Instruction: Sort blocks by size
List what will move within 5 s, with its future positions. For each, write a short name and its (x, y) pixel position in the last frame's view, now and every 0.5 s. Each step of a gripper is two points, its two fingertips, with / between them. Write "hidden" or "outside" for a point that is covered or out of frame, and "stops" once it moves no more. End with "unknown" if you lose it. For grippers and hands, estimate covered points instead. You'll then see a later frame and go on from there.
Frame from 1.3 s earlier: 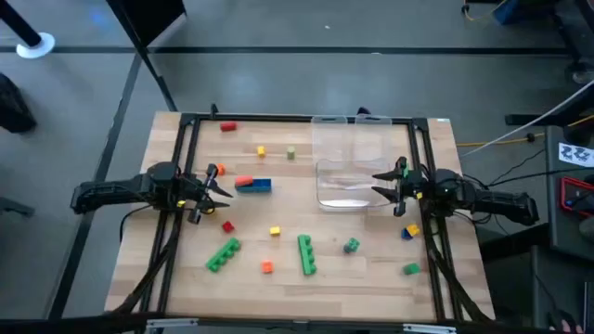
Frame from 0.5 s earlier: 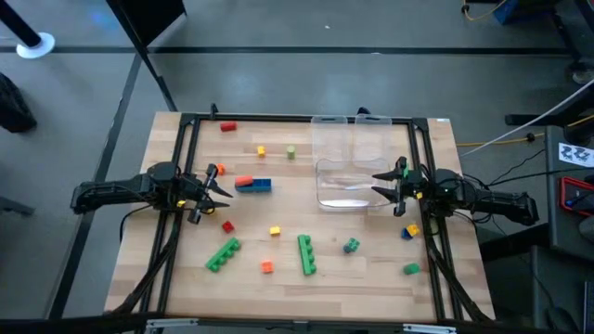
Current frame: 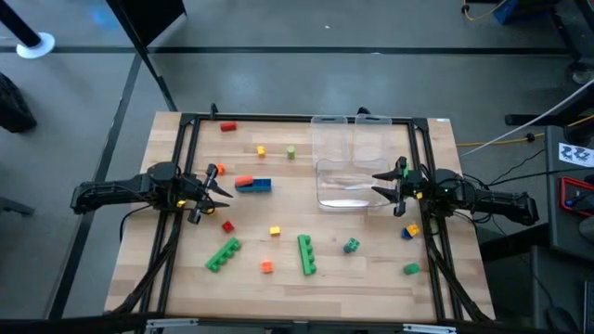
robot's left gripper: (233, 199)/(230, 206) (228, 191)/(225, 198) (230, 160)/(229, 166) (256, 151)/(258, 158) (257, 146)/(262, 157) (245, 164)/(251, 175) (247, 172)/(252, 184) (248, 177)/(252, 189) (249, 180)/(251, 186) stops

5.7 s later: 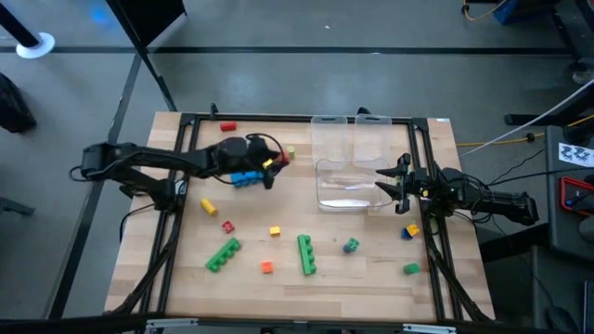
coral red cylinder: (281, 157) (300, 158) (319, 159) (335, 159) (338, 159) stops
long blue brick: (248, 175) (248, 175) (248, 175) (248, 175) (248, 175) (248, 175) (248, 176) (250, 177) (251, 178) (252, 182) (255, 188)
robot's left gripper: (288, 155)/(291, 161) (319, 137)/(322, 142) (329, 139)/(333, 144) (322, 134)/(327, 143) (252, 153)/(257, 163) (235, 162)/(241, 170) (240, 163)/(245, 171) (240, 170)/(245, 177) (243, 176)/(246, 181) (245, 180)/(247, 183) (247, 184)/(248, 185)

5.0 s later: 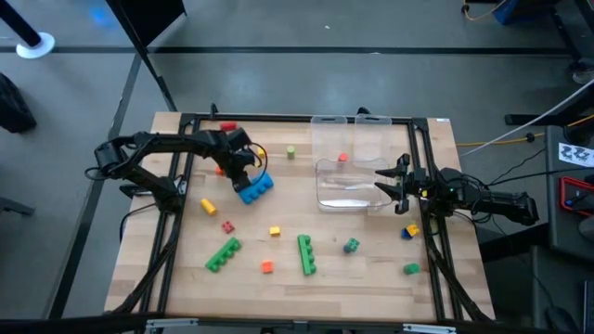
long blue brick: (255, 188) (256, 191) (256, 193) (259, 199) (261, 206) (266, 211) (272, 204) (304, 176) (327, 166) (339, 171) (345, 191)
robot's left gripper: (247, 184)/(248, 185) (249, 183)/(251, 186) (252, 187)/(254, 193) (253, 195)/(255, 201) (254, 205)/(255, 210) (263, 209)/(263, 209) (269, 205)/(269, 205) (302, 179)/(302, 179) (326, 175)/(326, 175) (335, 178)/(335, 179) (335, 172)/(336, 179)
robot's right gripper: (374, 183)/(375, 173) (374, 183)/(375, 172) (374, 183)/(375, 172) (374, 183)/(375, 172) (374, 183)/(375, 172) (374, 183)/(375, 172) (374, 183)/(375, 172) (380, 179)/(380, 168) (381, 177)/(382, 166) (383, 177)/(383, 166) (392, 177)/(391, 166)

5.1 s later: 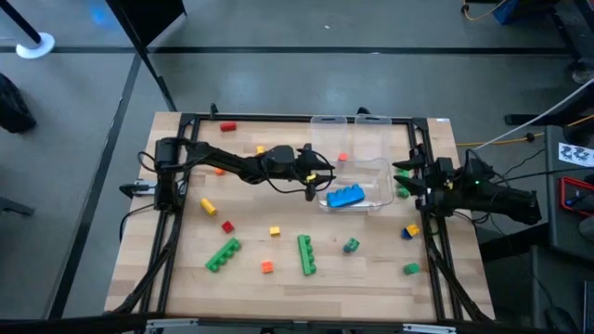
robot's left gripper: (335, 169)/(336, 177) (322, 167)/(322, 174) (303, 172)/(304, 179) (302, 178)/(303, 186) (302, 183)/(303, 191) (299, 185)/(300, 192) stops
robot's right gripper: (393, 176)/(392, 165) (380, 190)/(376, 178) (368, 221)/(360, 209) (353, 239)/(346, 228) (347, 256)/(339, 246) (351, 251)/(343, 239) (358, 246)/(349, 234) (360, 251)/(350, 240) (356, 251)/(347, 241) stops

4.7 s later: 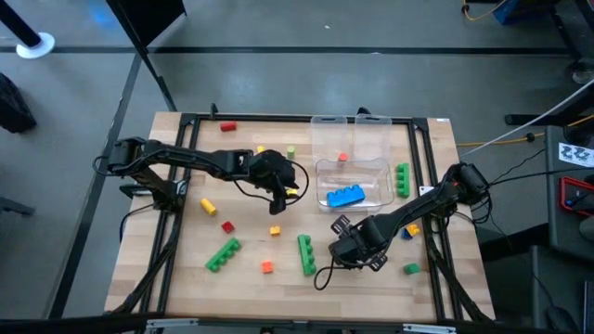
robot's left gripper: (298, 189)/(299, 197) (299, 189)/(299, 197) (299, 189)/(299, 197) (298, 186)/(299, 194) (298, 177)/(298, 184) (295, 162)/(297, 169) (293, 156)/(295, 163) (285, 147)/(291, 157) (288, 147)/(294, 156) (290, 147)/(293, 153) (296, 140)/(298, 145)
robot's right gripper: (356, 250)/(348, 242) (356, 249)/(349, 242) (359, 235)/(352, 227) (366, 188)/(360, 180) (373, 155)/(370, 147) (366, 146)/(365, 138) (366, 146)/(365, 133) (371, 148)/(372, 135) (368, 155)/(369, 143) (363, 180)/(362, 167) (368, 221)/(367, 206)

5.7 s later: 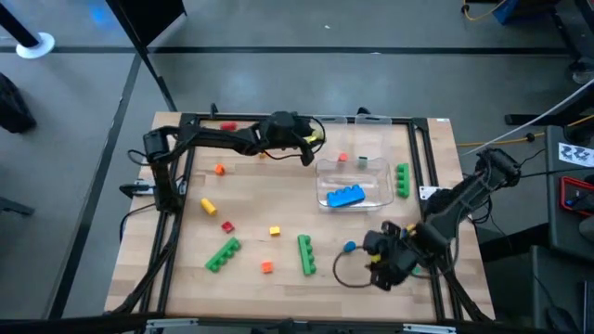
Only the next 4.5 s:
blue cylinder: (349, 247) (349, 247) (349, 247) (348, 247) (340, 243) (330, 201) hidden hidden hidden (329, 135)
robot's left gripper: (321, 133)/(324, 140) (321, 134)/(325, 142) (322, 138)/(325, 146) (318, 145)/(321, 154) (292, 178)/(292, 188) (282, 206)/(281, 217) (274, 227)/(274, 237) (285, 246)/(289, 254) (297, 259)/(304, 263) (301, 250)/(308, 253)
robot's right gripper: (365, 266)/(369, 251) (357, 261)/(363, 249) (349, 255)/(356, 243) (342, 249)/(348, 239) (332, 242)/(336, 235) (322, 202)/(325, 195) (325, 153)/(328, 145) (327, 152)/(331, 142) (332, 142)/(337, 131) (341, 126)/(348, 114)

